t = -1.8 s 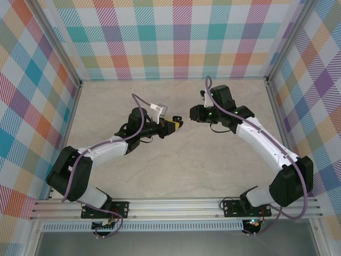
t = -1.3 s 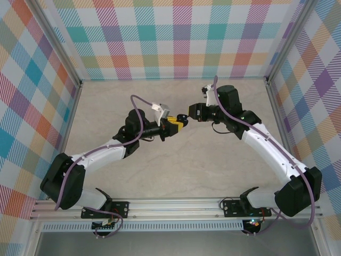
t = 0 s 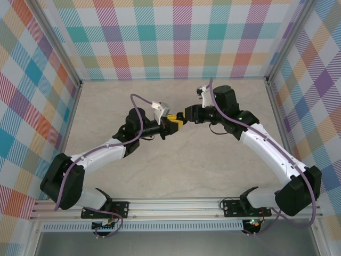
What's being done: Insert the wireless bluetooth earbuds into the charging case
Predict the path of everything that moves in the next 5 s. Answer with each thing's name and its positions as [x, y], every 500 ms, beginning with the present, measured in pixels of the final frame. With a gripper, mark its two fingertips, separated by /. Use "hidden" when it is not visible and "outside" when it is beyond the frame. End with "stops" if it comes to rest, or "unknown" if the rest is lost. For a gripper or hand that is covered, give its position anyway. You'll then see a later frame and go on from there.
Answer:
round black charging case: [182, 119] [182, 119] [182, 119] [182, 119] [182, 119] [183, 117] [184, 116] [185, 114] stops
robot's left gripper: [181, 121]/[182, 123] [181, 121]/[182, 123] [181, 121]/[183, 123] [181, 121]/[183, 123] [181, 121]/[183, 123] [181, 119]/[183, 121] [183, 118]/[184, 120] [184, 116]/[185, 118] stops
robot's right gripper: [183, 112]/[186, 112] [182, 113]/[186, 112] [182, 113]/[186, 112] [181, 113]/[185, 113] [182, 114]/[186, 113] [183, 111]/[186, 110] [184, 107]/[188, 106] stops

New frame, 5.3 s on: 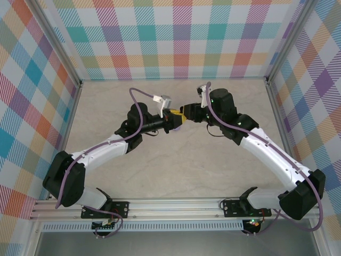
round black charging case: [185, 113] [185, 114] [188, 114] [188, 116] [189, 116] [186, 121] [184, 130] [182, 139] [182, 141] stops
robot's left gripper: [185, 115]/[186, 116] [184, 116]/[185, 118] [186, 116]/[187, 119] [186, 118]/[187, 120] [187, 116]/[188, 119] [185, 120]/[187, 121] [182, 131]/[184, 132] [181, 140]/[183, 140] [180, 142]/[183, 142] [173, 142]/[182, 142] [155, 128]/[167, 130]
robot's right gripper: [184, 108]/[190, 107] [189, 106]/[197, 105] [198, 107]/[204, 107] [192, 110]/[196, 109] [193, 109]/[198, 109] [202, 111]/[209, 110] [203, 111]/[210, 111] [203, 112]/[210, 112] [203, 112]/[210, 112] [204, 114]/[211, 113] [213, 121]/[222, 120]

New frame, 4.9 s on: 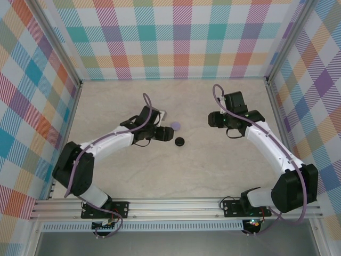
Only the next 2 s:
robot's left gripper: [160, 132]/[171, 134] [131, 118]/[145, 119] [112, 124]/[130, 124] [106, 126]/[125, 124] [110, 125]/[128, 125]
robot's right gripper: [211, 119]/[220, 119] [227, 124]/[238, 125] [234, 126]/[245, 128] [228, 126]/[241, 127] [228, 121]/[241, 121]

